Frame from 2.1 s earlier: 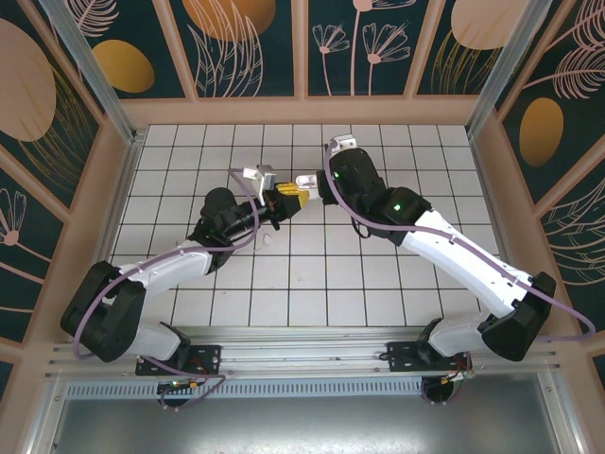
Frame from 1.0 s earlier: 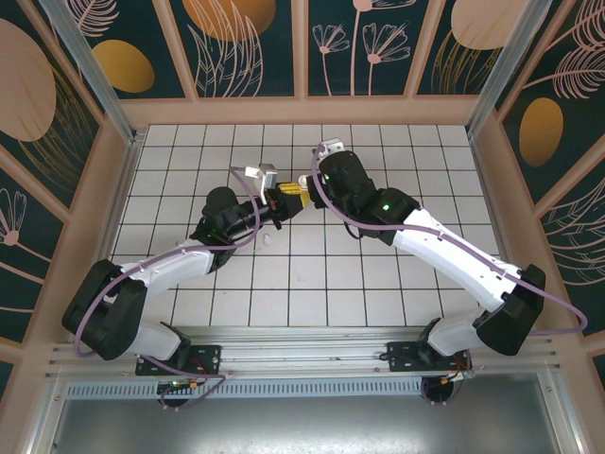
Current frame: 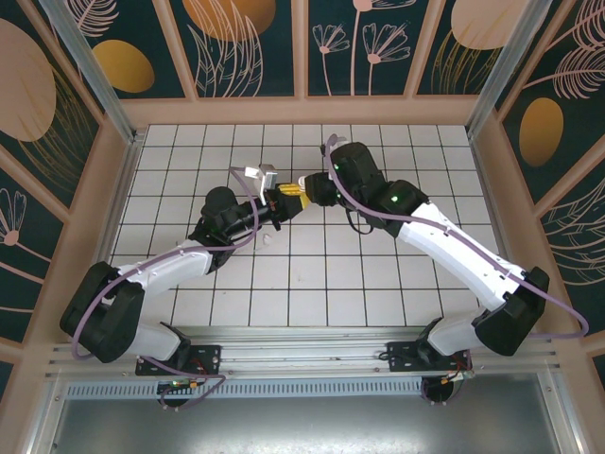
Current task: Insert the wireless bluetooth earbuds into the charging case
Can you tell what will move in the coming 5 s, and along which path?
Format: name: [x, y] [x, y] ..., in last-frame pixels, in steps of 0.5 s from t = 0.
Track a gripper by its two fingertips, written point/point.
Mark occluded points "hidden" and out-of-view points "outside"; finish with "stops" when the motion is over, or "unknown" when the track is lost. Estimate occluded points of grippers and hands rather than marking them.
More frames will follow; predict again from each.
robot's right gripper: [310, 183]/[325, 180] [308, 182]/[324, 180] [307, 180]/[323, 179] [314, 173]/[332, 173] [321, 175]/[336, 174] [317, 182]/[330, 182] [317, 184]/[326, 184] [317, 192]/[324, 191] [317, 192]/[329, 190] [314, 184]/[326, 182] [316, 184]/[322, 183]

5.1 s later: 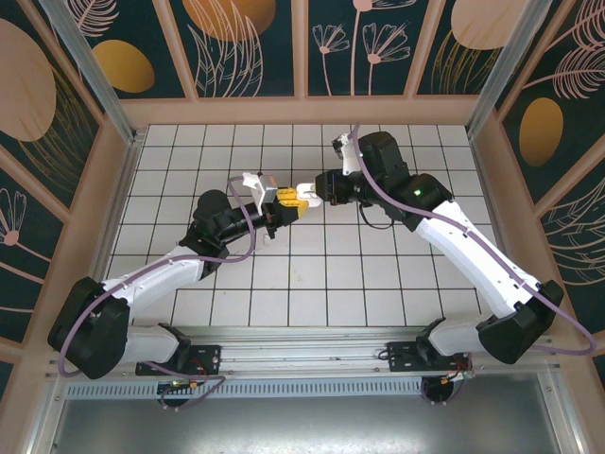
white charging case: [309, 195] [310, 197] [311, 197] [293, 206] [266, 213] [247, 219] [245, 220] [243, 221] [242, 222] [243, 223] [251, 222]
white earbud: [313, 194] [315, 196] [315, 197] [298, 206] [270, 212] [251, 219] [249, 220] [248, 221] [247, 222] [247, 223] [255, 222]
robot's left gripper: [303, 197]/[306, 201] [305, 199]/[307, 203] [306, 199]/[308, 204] [287, 209]/[289, 213] [259, 217]/[263, 221] [241, 224]/[245, 227] [239, 226]/[243, 230] [237, 227]/[241, 230] [237, 227]/[241, 231] [237, 228]/[241, 232] [242, 229]/[246, 233]
robot's right gripper: [316, 184]/[322, 183] [318, 192]/[323, 191] [317, 193]/[323, 190] [336, 175]/[346, 174] [292, 222]/[305, 224] [262, 233]/[275, 236] [256, 231]/[270, 234] [260, 236]/[273, 239] [262, 235]/[273, 238] [266, 236]/[272, 237] [278, 232]/[283, 232]

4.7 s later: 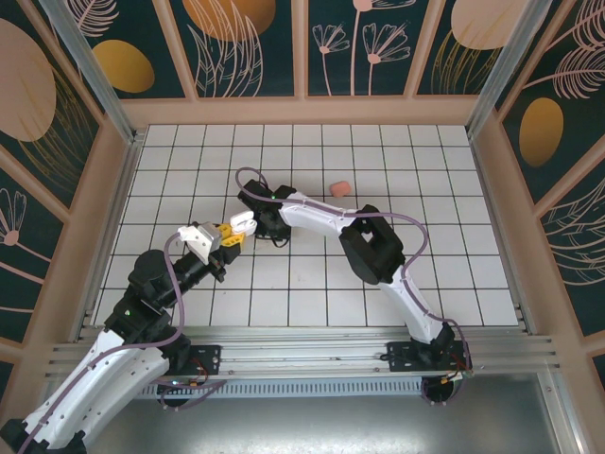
white charging case: [243, 223] [256, 221] [268, 217] [281, 205] [285, 198] stops
white earbud: [248, 223] [260, 221] [273, 216] [285, 203] hidden hidden hidden hidden hidden hidden hidden
robot's left gripper: [237, 228]/[242, 232] [248, 230]/[251, 234] [262, 222]/[266, 225] [277, 209]/[280, 212] [281, 199]/[284, 202] stops
robot's right gripper: [268, 234]/[274, 235] [289, 224]/[294, 224] [307, 193]/[313, 194] [311, 173]/[317, 173] [293, 176]/[299, 175] [280, 184]/[285, 182] [278, 186]/[283, 184] stops

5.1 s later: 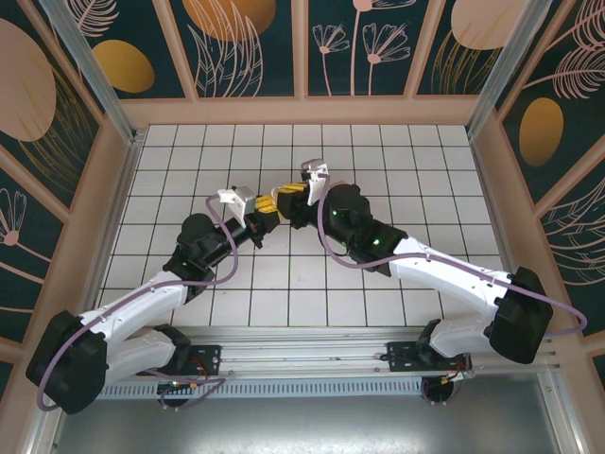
white charging case: [283, 197] [281, 195] [280, 193] [279, 191] [276, 196] [274, 200] [272, 201] [273, 203] [274, 207] [274, 211] [273, 212]
white earbud: hidden hidden hidden [284, 190] [280, 195] [279, 199] [277, 200] [278, 203] [278, 206] [278, 210] [278, 211]
robot's left gripper: [278, 200]/[282, 203] [277, 201]/[280, 205] [278, 199]/[281, 202] [274, 195]/[278, 198] [271, 201]/[275, 203] [270, 205]/[274, 207] [268, 206]/[272, 208] [268, 205]/[271, 207] [269, 211]/[273, 214] [269, 215]/[272, 218] [269, 217]/[272, 219]
robot's right gripper: [278, 192]/[284, 189] [279, 194]/[285, 192] [285, 190]/[290, 189] [307, 186]/[311, 186] [342, 228]/[346, 230] [334, 254]/[341, 258] [333, 251]/[344, 258] [338, 251]/[347, 256] [333, 247]/[342, 253] [333, 254]/[343, 259] [329, 245]/[339, 251]

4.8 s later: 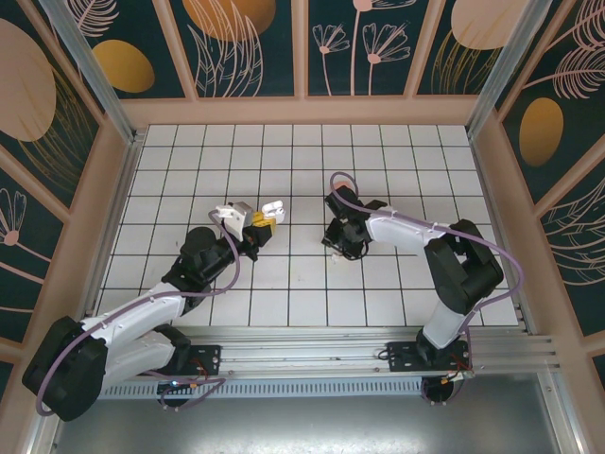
white charging case: [273, 212] [274, 212] [274, 213] [273, 214] [272, 214] [276, 216] [282, 210] [283, 201] [280, 193] [278, 187] [277, 187]
robot's left gripper: [268, 216]/[272, 219] [269, 217]/[273, 220] [269, 217]/[272, 220] [269, 218]/[272, 221] [268, 218]/[271, 221] [270, 221]/[273, 225] [277, 217]/[281, 220] [280, 203]/[284, 206] [277, 194]/[281, 197] stops
robot's right gripper: [329, 245]/[340, 251] [330, 247]/[340, 253] [332, 252]/[342, 257] [333, 253]/[344, 258] [335, 254]/[341, 257] [332, 238]/[337, 240] [318, 205]/[323, 207] [308, 184]/[312, 186] [291, 185]/[295, 187] [284, 185]/[288, 187] [283, 184]/[287, 186]

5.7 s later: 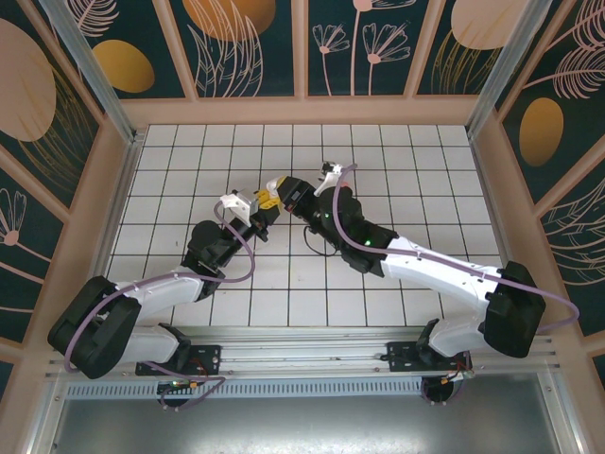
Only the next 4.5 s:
white charging case: [277, 187] [278, 188] [278, 189] [277, 190] [276, 191] [275, 192] [275, 191] [275, 188] [290, 195] [303, 204]
white earbud: hidden hidden hidden hidden hidden hidden hidden [271, 190] [286, 198] [298, 207]
white earbud: hidden hidden hidden hidden hidden hidden hidden [279, 185] [295, 195] [308, 206]
robot's left gripper: [275, 193]/[278, 196] [275, 193]/[279, 196] [275, 194]/[279, 196] [274, 194]/[278, 197] [274, 195]/[278, 197] [273, 196]/[277, 198] [272, 195]/[276, 198] [270, 192]/[274, 195] [287, 198]/[290, 202] [297, 208]/[299, 212]
robot's right gripper: [282, 181]/[285, 183] [282, 183]/[285, 186] [278, 182]/[282, 185] [275, 183]/[279, 187] [273, 183]/[279, 188] [273, 185]/[279, 191] [273, 187]/[281, 193] [275, 195]/[286, 203] [297, 154]/[312, 160] [286, 174]/[300, 178]

